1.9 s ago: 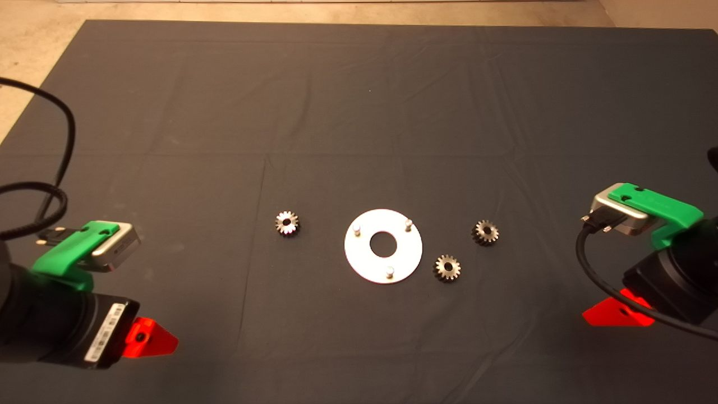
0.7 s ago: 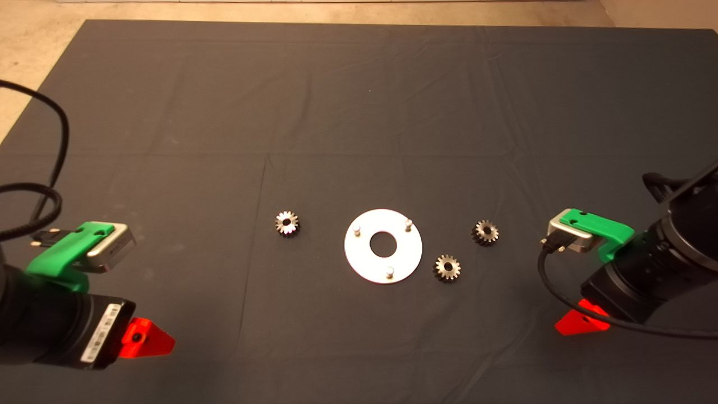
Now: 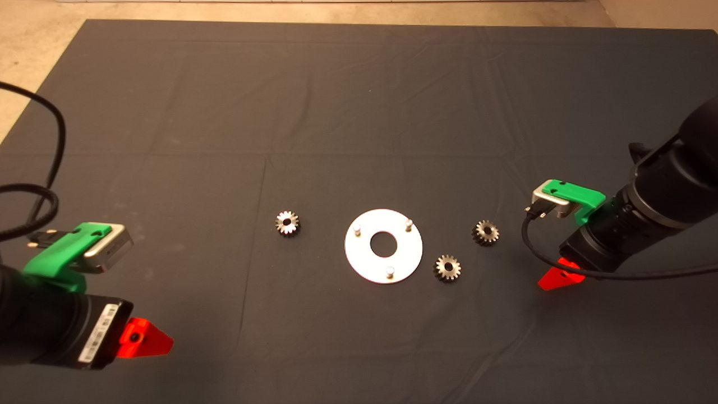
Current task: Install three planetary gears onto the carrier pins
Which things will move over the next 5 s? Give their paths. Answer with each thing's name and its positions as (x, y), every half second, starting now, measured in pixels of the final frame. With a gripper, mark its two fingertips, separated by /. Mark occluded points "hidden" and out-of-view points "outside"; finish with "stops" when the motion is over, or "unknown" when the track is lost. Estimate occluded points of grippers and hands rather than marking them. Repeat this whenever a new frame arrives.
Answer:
robot's right gripper: (546, 284)/(581, 251) (534, 280)/(566, 248) (521, 280)/(550, 247) (503, 268)/(533, 236) (495, 261)/(525, 231) (492, 255)/(522, 226) (479, 252)/(508, 223) (475, 249)/(503, 223) (476, 250)/(499, 226) stops

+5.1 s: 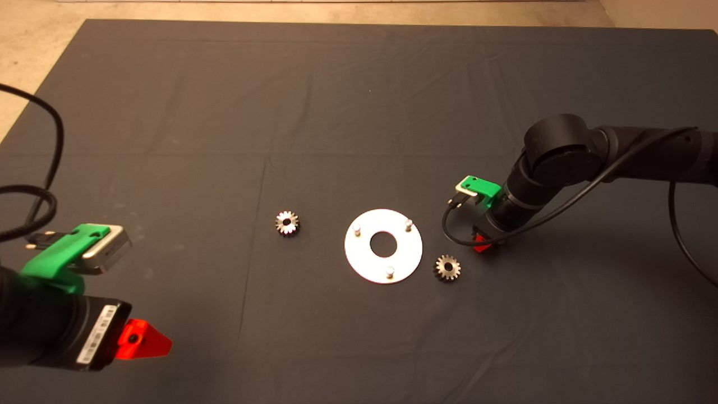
small metal gear: (486, 232) (486, 232) (486, 232) (483, 232) (467, 215) (450, 201) (428, 199) (417, 204) (402, 201) (402, 205) (405, 211)
robot's right gripper: (479, 249)/(497, 231) (481, 246)/(496, 232) (482, 245)/(495, 233) (481, 245)/(493, 233) (461, 232)/(472, 220) (454, 211)/(465, 199) (426, 209)/(439, 198) (414, 215)/(427, 204) (400, 212)/(412, 200) (398, 217)/(410, 205) (405, 220)/(416, 207)

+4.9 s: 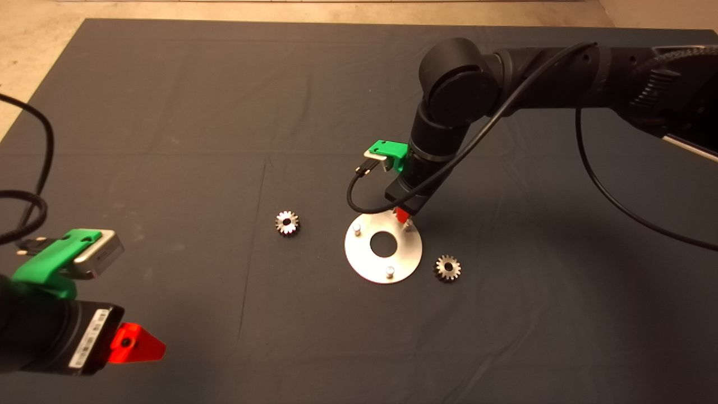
robot's left gripper: (68, 351)/(152, 353) (66, 350)/(149, 356) (54, 358)/(139, 361) (50, 361)/(136, 362) (48, 363)/(135, 363) (47, 364)/(134, 365) (45, 366)/(132, 365) (45, 366)/(132, 366) (37, 370)/(126, 367) stops

